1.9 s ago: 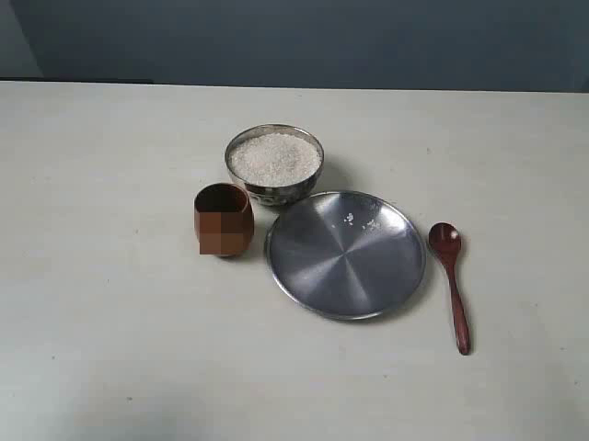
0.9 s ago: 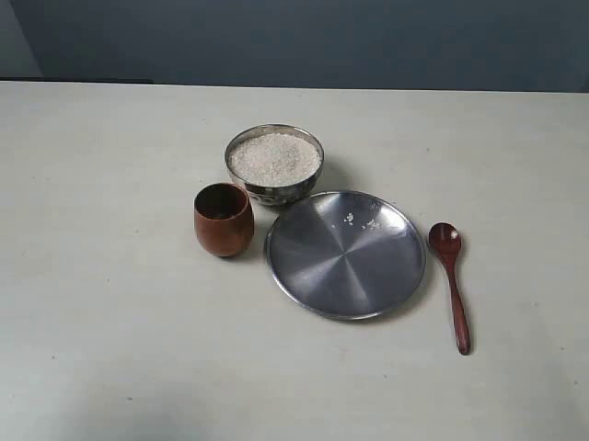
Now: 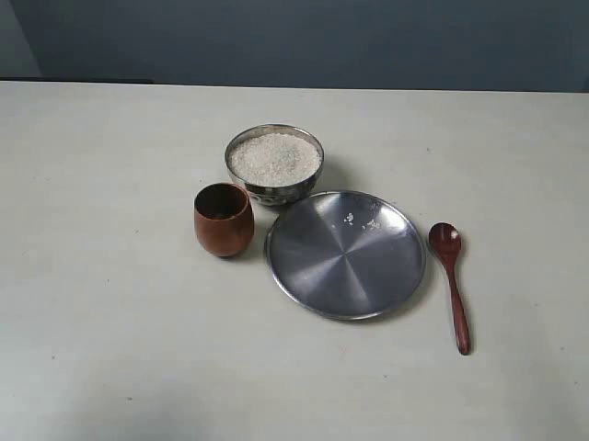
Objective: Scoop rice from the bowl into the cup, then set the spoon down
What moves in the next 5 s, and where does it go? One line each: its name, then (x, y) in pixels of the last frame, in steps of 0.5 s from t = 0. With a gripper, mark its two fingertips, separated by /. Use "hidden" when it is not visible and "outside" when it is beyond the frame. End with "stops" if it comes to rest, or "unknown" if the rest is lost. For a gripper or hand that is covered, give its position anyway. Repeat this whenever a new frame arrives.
robot's left gripper: outside outside outside outside outside outside (72, 225)/(73, 225) (74, 249)/(75, 249) stops
robot's right gripper: outside outside outside outside outside outside (521, 208)/(521, 208) (463, 283)/(463, 283) (453, 289)/(454, 289) (440, 294)/(469, 293) (441, 314)/(472, 312)

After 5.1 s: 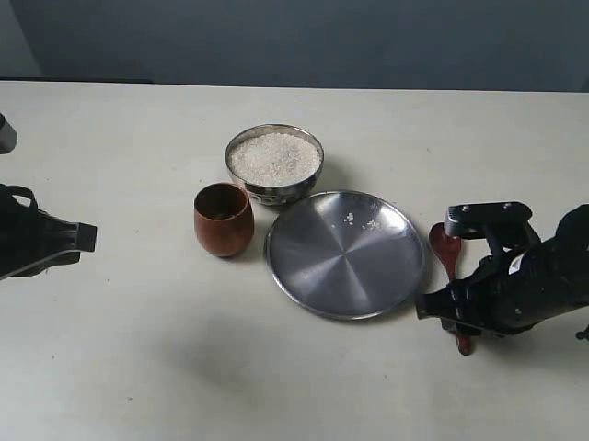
red wooden spoon: (452, 281) (449, 280) (448, 247) (448, 193) (449, 90) (351, 92) (311, 125) (305, 148) (321, 166) (306, 177) (302, 182)
robot's right gripper: (441, 319)/(473, 317) (451, 320)/(465, 319) (451, 306)/(466, 305) (447, 238)/(461, 237) (457, 132)/(472, 127) (373, 121)/(382, 108) (323, 148)/(329, 134) (331, 175)/(338, 163) (352, 188)/(359, 176) (342, 200)/(349, 188) (329, 206)/(337, 195)

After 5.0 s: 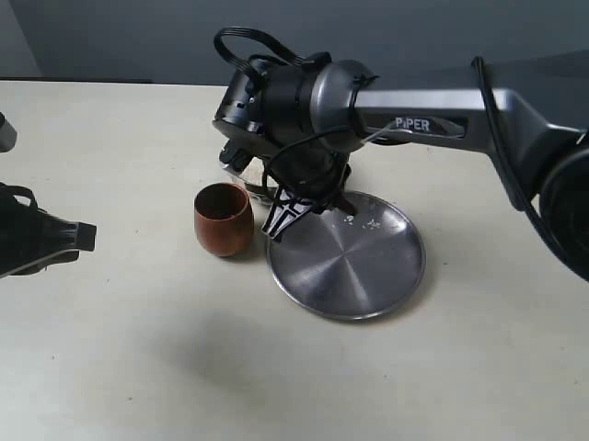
red wooden spoon: (302, 182) (295, 182) (294, 184) (292, 185) (291, 189) (285, 190) (272, 185) (273, 185) (266, 190) (260, 196) (258, 199)
robot's right gripper: (329, 206)/(337, 195) (316, 206)/(326, 195) (320, 206)/(331, 198) (304, 199)/(316, 191) (307, 220)/(319, 211) (302, 216)/(314, 207) (286, 214)/(297, 203) (297, 213)/(306, 201) (290, 218)/(298, 204) (291, 215)/(298, 201) (287, 225)/(295, 211)

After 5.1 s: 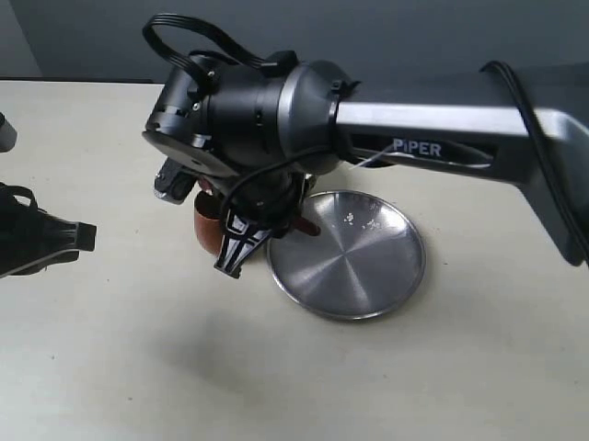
red wooden spoon: (258, 199) (259, 199) (271, 204) (289, 179) (325, 177) (341, 218) (339, 242) (338, 247) stops
robot's right gripper: (286, 227)/(294, 213) (287, 225)/(295, 212) (303, 227)/(310, 213) (302, 217)/(310, 203) (344, 196)/(359, 190) (371, 281)/(384, 274) (354, 283)/(367, 276) (386, 222)/(389, 220) (454, 108)/(454, 108) (559, 144)/(560, 143) outside

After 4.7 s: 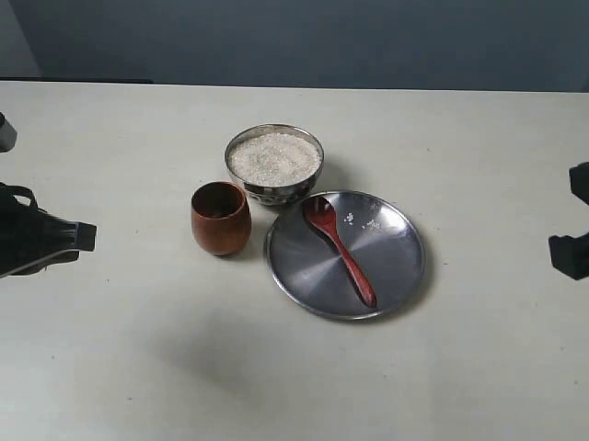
robot's right gripper: (581, 177)/(582, 177) outside outside outside outside outside (581, 298)/(582, 298) outside outside outside outside

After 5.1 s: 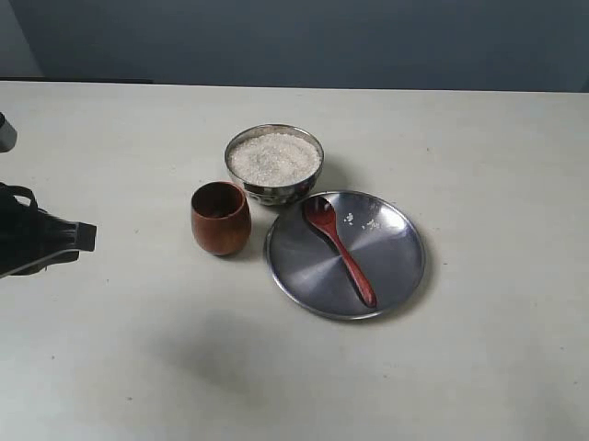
robot's left gripper: (72, 247)/(73, 247) (72, 247)/(73, 247) (28, 192)/(29, 192) outside outside outside outside outside outside outside outside

